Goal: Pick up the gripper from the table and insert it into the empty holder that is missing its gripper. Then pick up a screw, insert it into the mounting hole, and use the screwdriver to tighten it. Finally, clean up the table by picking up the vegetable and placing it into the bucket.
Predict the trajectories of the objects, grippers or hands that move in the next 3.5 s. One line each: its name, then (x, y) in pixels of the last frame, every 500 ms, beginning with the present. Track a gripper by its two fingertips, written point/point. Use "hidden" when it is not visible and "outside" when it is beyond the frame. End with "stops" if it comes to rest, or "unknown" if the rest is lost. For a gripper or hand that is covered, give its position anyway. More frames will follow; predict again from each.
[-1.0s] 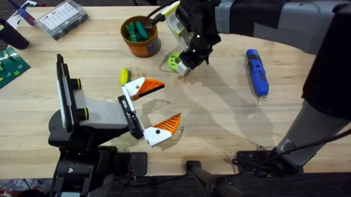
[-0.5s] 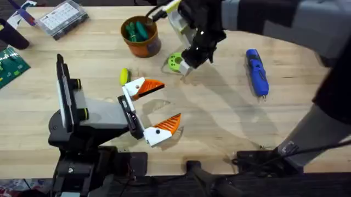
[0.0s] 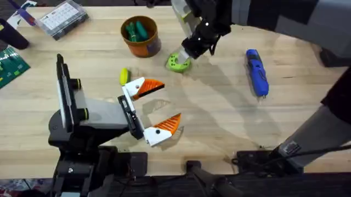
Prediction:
right gripper: (181, 64)/(178, 61) (179, 61)/(177, 58) (178, 60)/(175, 57) (178, 63)/(175, 60) (178, 63)/(175, 60) (183, 59)/(179, 54) (188, 56)/(183, 49) (194, 52)/(187, 44)

